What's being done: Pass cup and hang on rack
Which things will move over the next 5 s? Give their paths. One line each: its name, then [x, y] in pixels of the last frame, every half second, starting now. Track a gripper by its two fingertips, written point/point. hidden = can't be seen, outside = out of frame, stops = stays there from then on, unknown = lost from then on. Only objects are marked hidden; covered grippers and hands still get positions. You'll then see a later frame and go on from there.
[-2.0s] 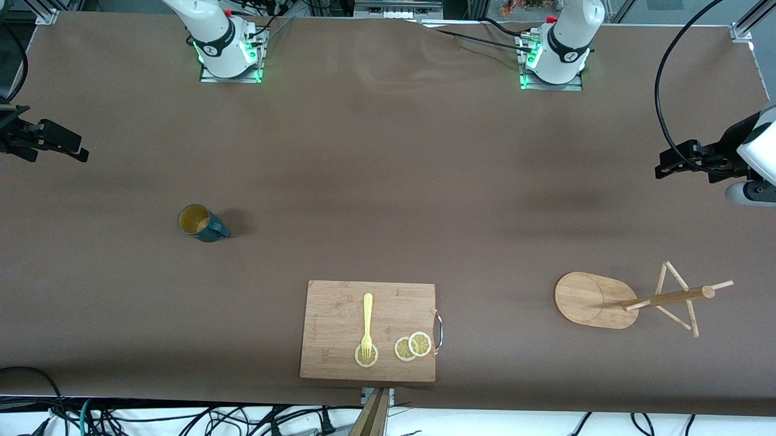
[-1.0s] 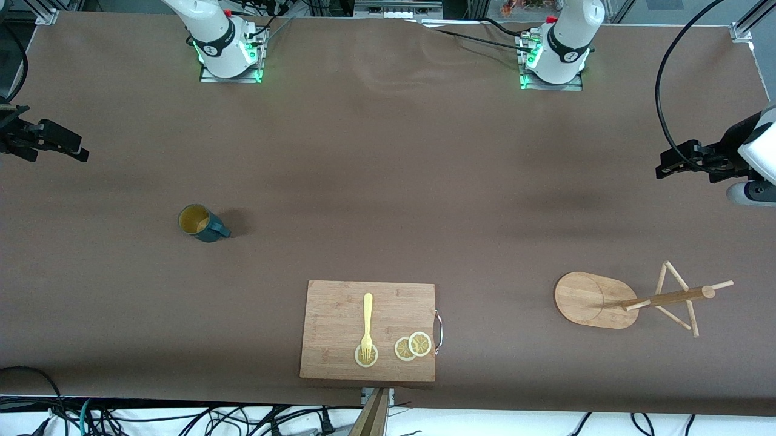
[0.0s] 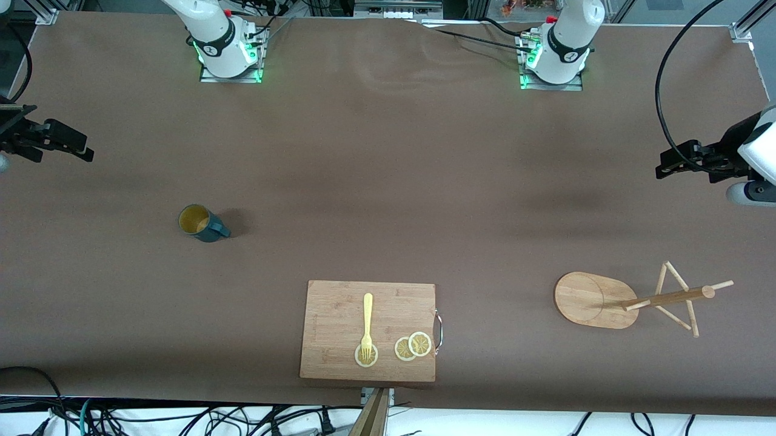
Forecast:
teal mug with yellow interior: [204, 224] [204, 224] [204, 224] [204, 224] [204, 224] [207, 224] [250, 222] [292, 219] [385, 203] [415, 199] [416, 199]
robot's left gripper: [659, 173]/[708, 177] [659, 173]/[708, 177] [659, 173]/[708, 177] [659, 173]/[708, 177] [659, 173]/[708, 177] [659, 173]/[708, 177] [659, 173]/[708, 177] [660, 173]/[710, 177] [664, 173]/[713, 176] [660, 166]/[708, 169] [631, 156]/[675, 168]
robot's right gripper: [42, 157]/[89, 157] [63, 172]/[110, 170] [125, 221]/[164, 221] [159, 219]/[189, 230] [175, 209]/[195, 217] [183, 216]/[184, 216] [182, 215]/[184, 216] [261, 217]/[263, 217] [363, 200]/[364, 201] [397, 195]/[399, 195] [380, 190]/[404, 192]

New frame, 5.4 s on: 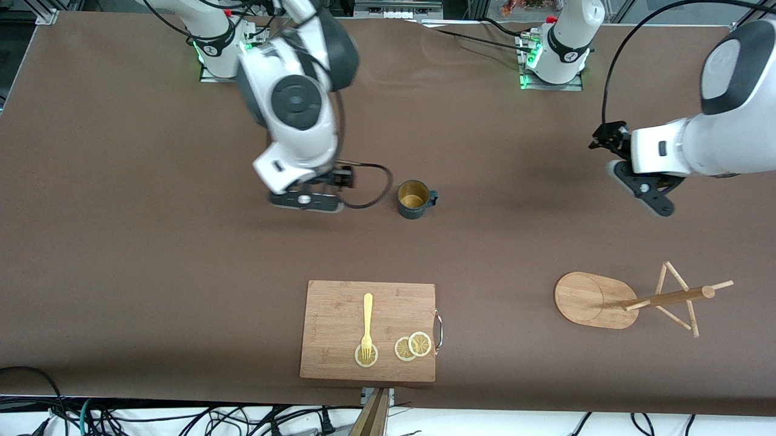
teal mug with yellow interior: [416, 199] [416, 199] [416, 199] [416, 199] [416, 199] [416, 199] [416, 199] [416, 199] [415, 197] [419, 203] [450, 213]
robot's left gripper: [592, 145]/[622, 174] [539, 157]/[552, 192] [492, 160]/[496, 196] [473, 170]/[473, 202] [460, 179]/[463, 209] [444, 185]/[446, 215] [430, 185]/[432, 214] [424, 184]/[426, 210] [423, 195]/[423, 202] [427, 199]/[428, 206] [452, 200]/[454, 208]
robot's right gripper: [296, 182]/[336, 187] [125, 168]/[174, 177] [48, 152]/[99, 158] [45, 171]/[97, 173] [22, 134]/[69, 136] [24, 130]/[73, 131] [28, 134]/[78, 133] [38, 136]/[88, 134] [40, 137]/[90, 134] [40, 137]/[90, 134] [45, 141]/[94, 137]

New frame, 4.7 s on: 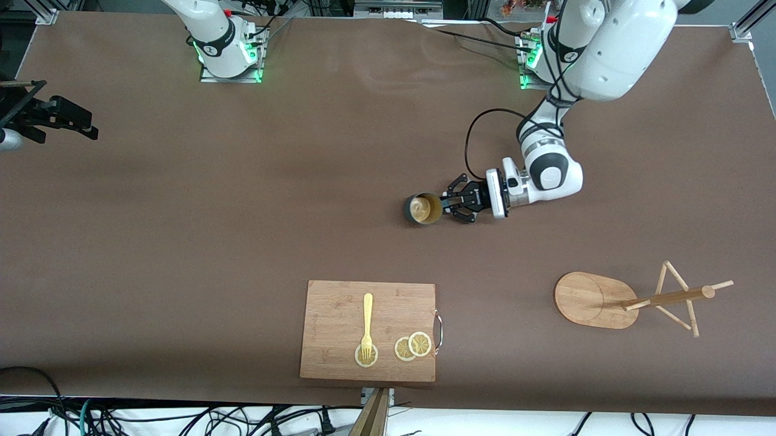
teal mug with yellow interior: [423, 210] [472, 216] [535, 215] [597, 215] [630, 229] [653, 248] [662, 259] [669, 269] [665, 270] stops
robot's left gripper: [433, 202]/[435, 209] [480, 199]/[481, 206] [550, 192]/[550, 197] [607, 187]/[603, 189] [636, 200]/[630, 202] [659, 221]/[651, 221] [664, 235]/[655, 235] [673, 243]/[664, 243] [672, 246]/[659, 246] [695, 241]/[656, 241] [690, 205]/[658, 206]

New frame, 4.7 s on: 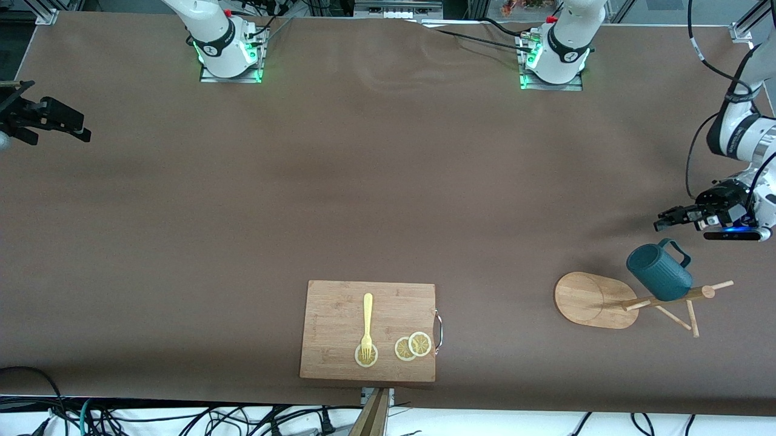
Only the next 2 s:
robot's left gripper: [696, 228]/[657, 228] [690, 186]/[670, 191] [681, 162]/[696, 173] [667, 159]/[713, 169] [685, 127]/[739, 131]

